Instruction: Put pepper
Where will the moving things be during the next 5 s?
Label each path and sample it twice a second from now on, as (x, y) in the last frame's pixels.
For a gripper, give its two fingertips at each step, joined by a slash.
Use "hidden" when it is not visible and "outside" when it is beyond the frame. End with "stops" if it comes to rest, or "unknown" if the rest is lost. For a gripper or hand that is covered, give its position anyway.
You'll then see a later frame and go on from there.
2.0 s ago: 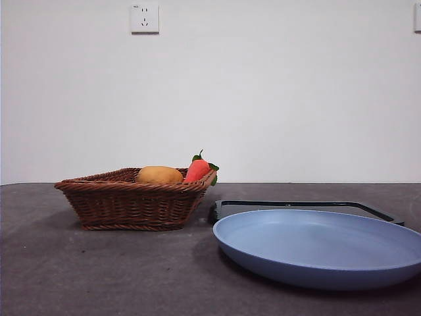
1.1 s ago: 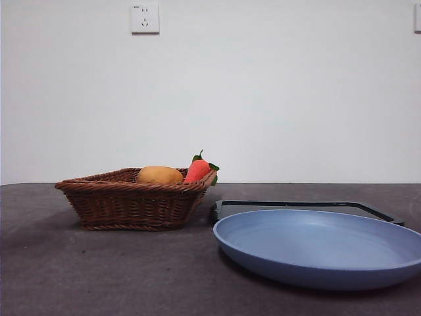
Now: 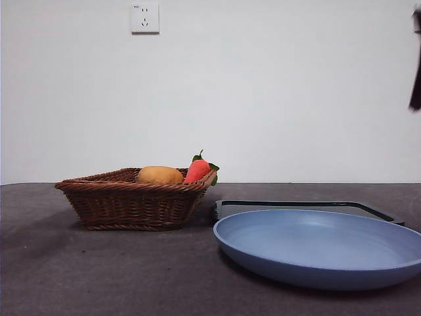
blue plate: (320, 249) (320, 249) (320, 247) (326, 177) (339, 101) (343, 95) (343, 95) (343, 95) (338, 113) (279, 141) (258, 148)
green pepper: hidden hidden hidden hidden hidden hidden hidden (140, 189) (147, 118) (224, 95) (237, 137)
left gripper: outside outside outside (25, 72)/(59, 46) (105, 147)/(141, 140) (118, 197)/(152, 192) (113, 209)/(149, 206) (130, 191)/(145, 189) (136, 116)/(155, 117) (214, 91)/(240, 95) (227, 133)/(249, 134)
right gripper: (412, 110)/(420, 118) (375, 211)/(412, 222) (379, 235)/(385, 238) (387, 160)/(393, 164) (408, 87)/(414, 92) (410, 81)/(416, 86) (410, 81)/(416, 86) (410, 81)/(416, 86) (405, 99)/(410, 104) (345, 138)/(351, 141) (326, 146)/(332, 149)

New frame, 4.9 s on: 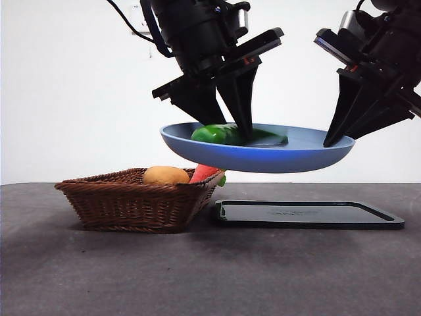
blue plate: (258, 147) (261, 150) (311, 170) (305, 202) stops
green pepper: (237, 136) (242, 140) (298, 164) (294, 197) stops
left gripper: (228, 137)/(249, 140) (222, 105)/(247, 95) outside outside outside outside outside outside outside outside outside
right gripper: (326, 146)/(332, 149) (329, 148)/(335, 150) (369, 168)/(374, 170) (357, 199)/(365, 203) (355, 153)/(376, 162) (369, 25)/(393, 37) outside outside outside outside outside

